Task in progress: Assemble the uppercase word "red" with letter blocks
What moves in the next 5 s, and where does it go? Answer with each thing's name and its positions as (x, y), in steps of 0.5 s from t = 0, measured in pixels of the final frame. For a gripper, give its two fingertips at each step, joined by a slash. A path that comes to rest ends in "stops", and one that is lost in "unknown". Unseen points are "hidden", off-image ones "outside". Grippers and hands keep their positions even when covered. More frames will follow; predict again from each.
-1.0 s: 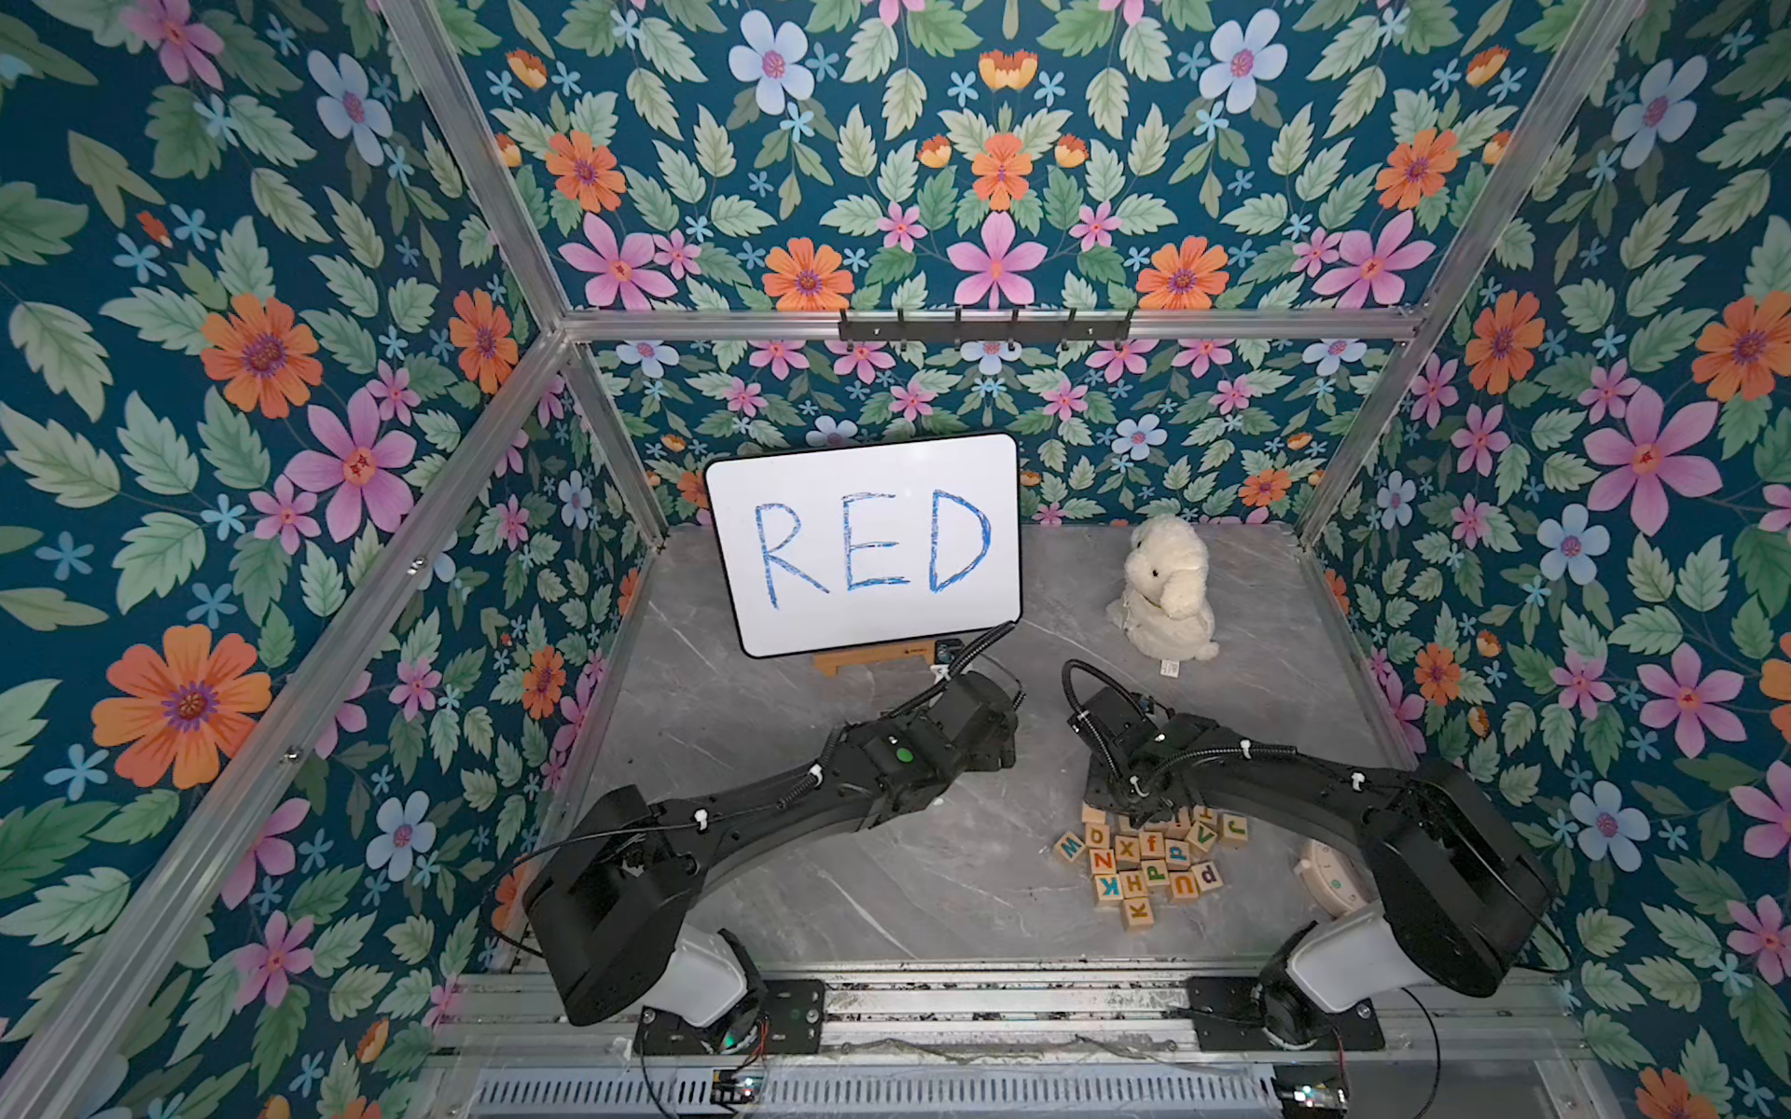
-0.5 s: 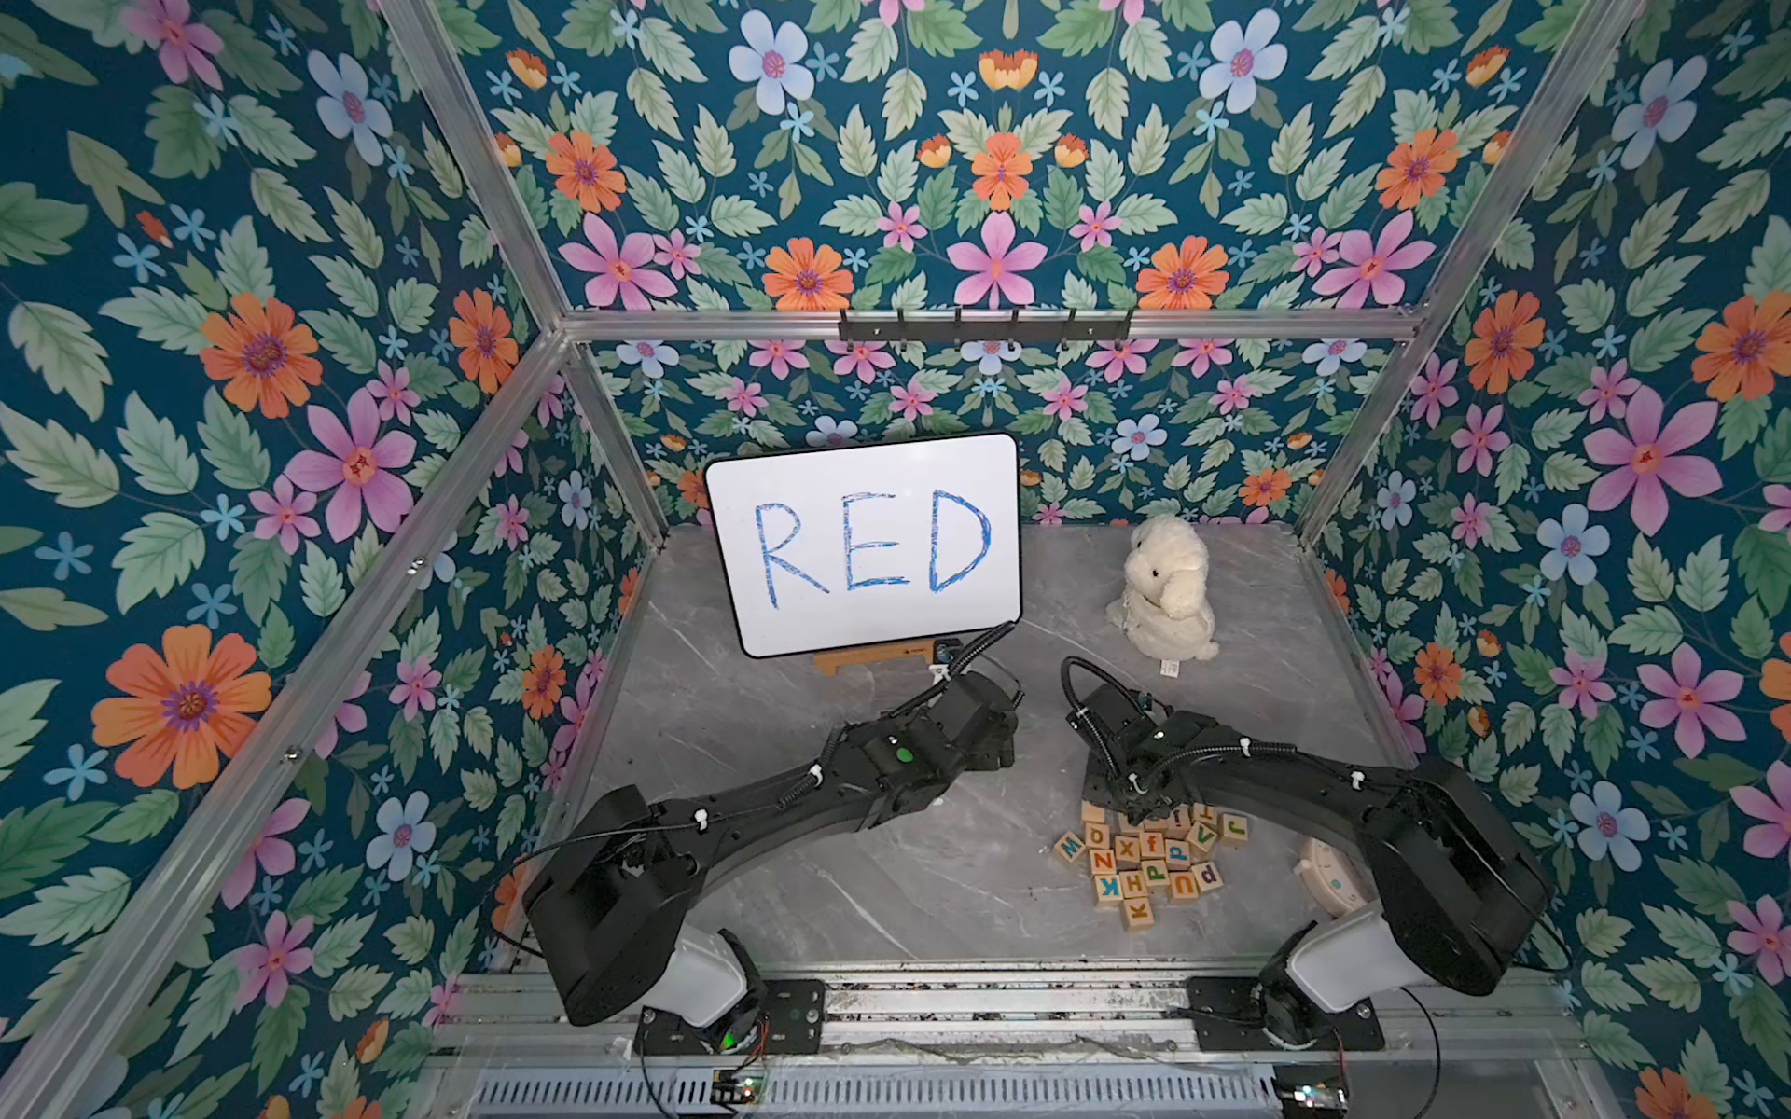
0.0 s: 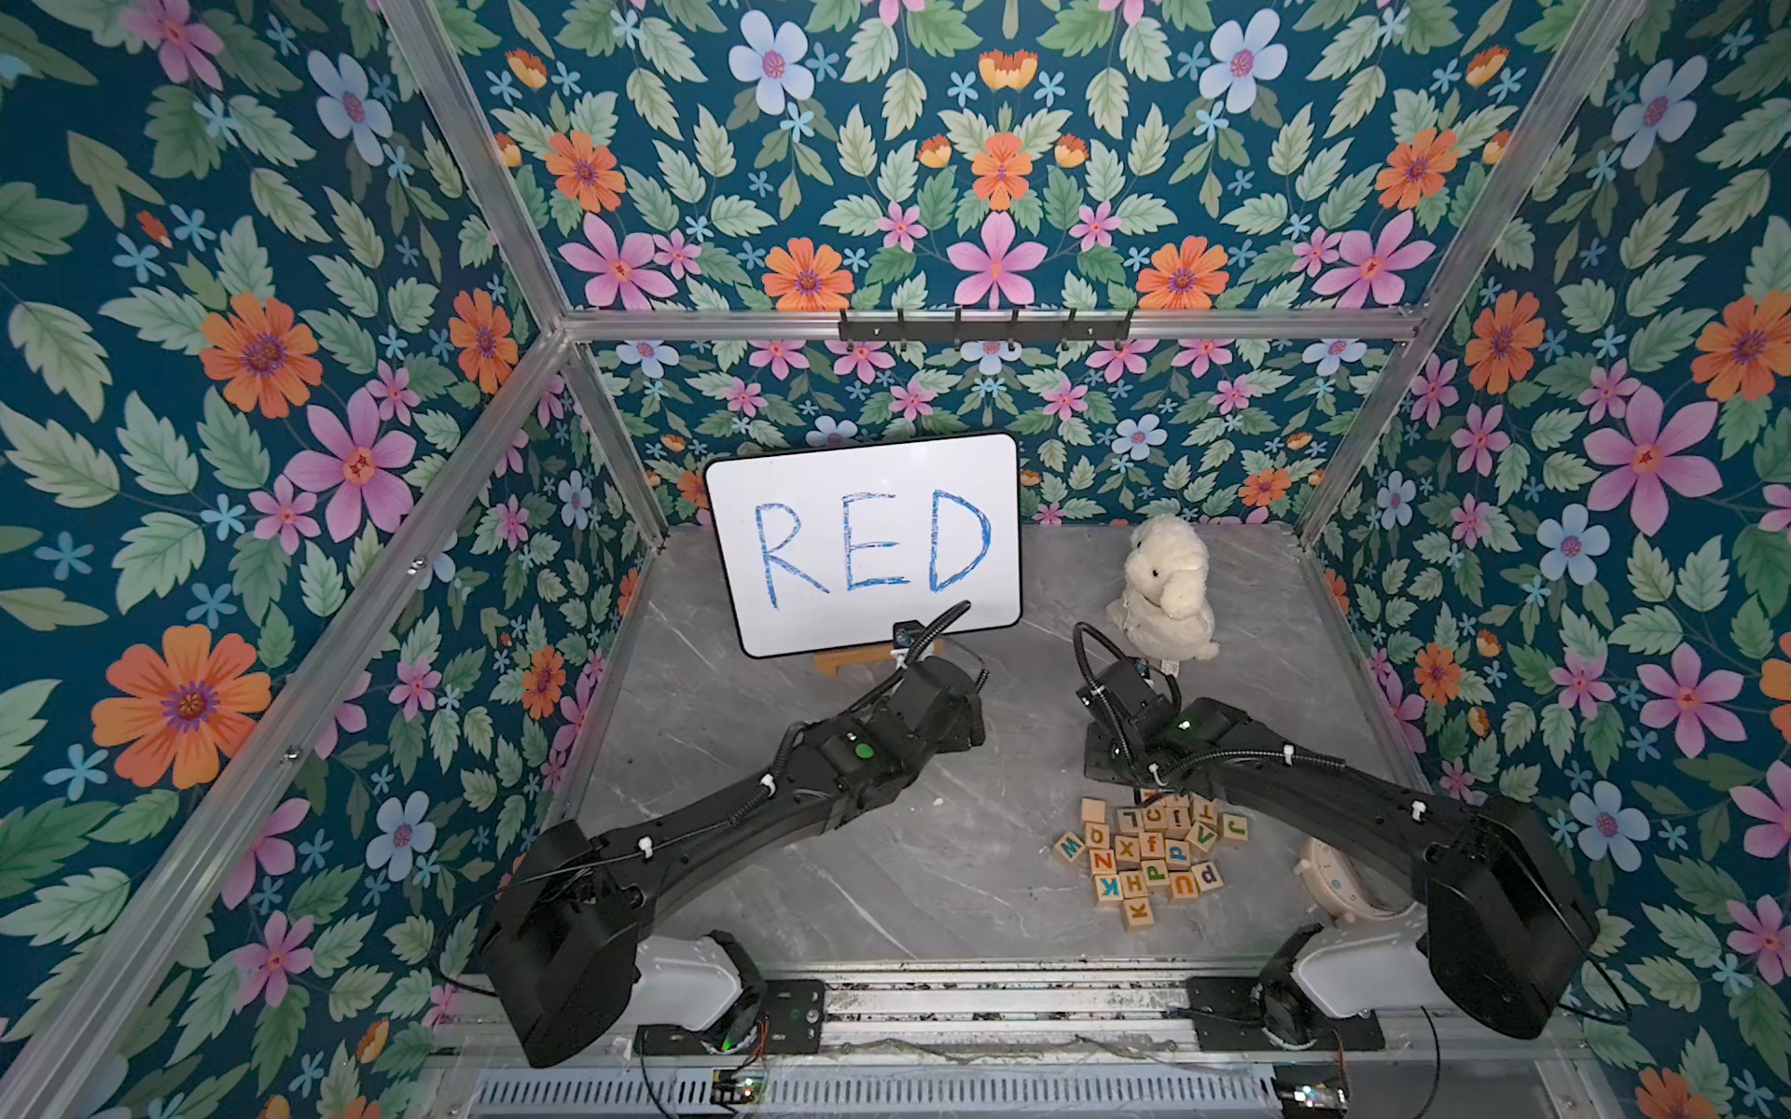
robot's left gripper: (914, 703)/(971, 697) (836, 724)/(885, 704) (825, 740)/(874, 717) (824, 741)/(873, 717) (822, 745)/(871, 722) (820, 745)/(869, 721) (820, 742)/(869, 718) (837, 731)/(886, 710) (865, 727)/(914, 709) stops
robot's right gripper: (1097, 756)/(1119, 759) (998, 703)/(1018, 701) (944, 701)/(964, 699) (942, 709)/(962, 706) (938, 708)/(962, 705) (933, 702)/(956, 700) (932, 693)/(963, 692) (1008, 714)/(1044, 715) (1074, 781)/(1110, 789) (1072, 800)/(1103, 807) (1074, 807)/(1099, 813)

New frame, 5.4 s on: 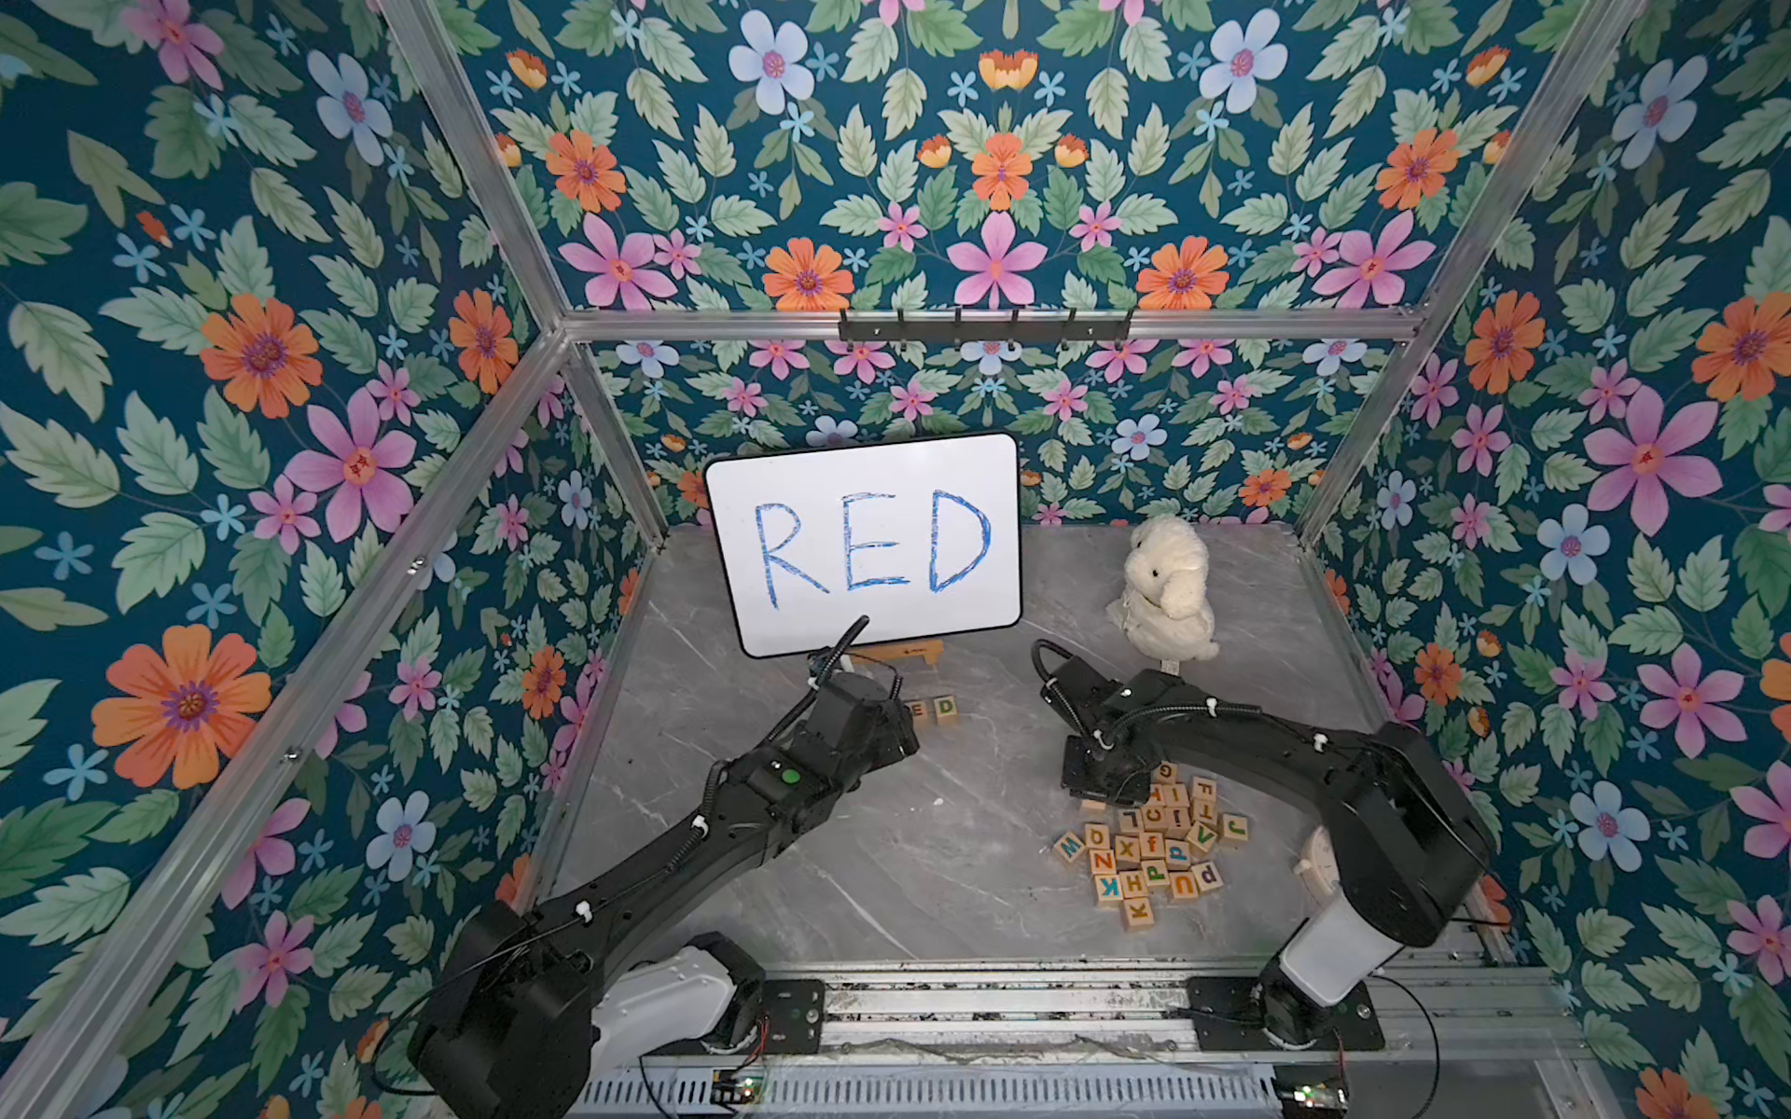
robot's left gripper: (860, 732)/(909, 714) (863, 732)/(912, 714) (864, 729)/(913, 712) (863, 734)/(912, 716) (857, 714)/(909, 699) (779, 666)/(854, 650) (661, 704)/(729, 667) (650, 745)/(717, 711) (666, 703)/(735, 679) (691, 690)/(759, 674) (693, 690)/(761, 674)
robot's right gripper: (1083, 791)/(1105, 796) (1092, 744)/(1113, 746) (1076, 752)/(1096, 752) (1084, 774)/(1118, 774) (1088, 738)/(1134, 739) (1192, 668)/(1243, 680) (1263, 666)/(1316, 690) (1241, 697)/(1300, 719) (1213, 688)/(1271, 702) stops

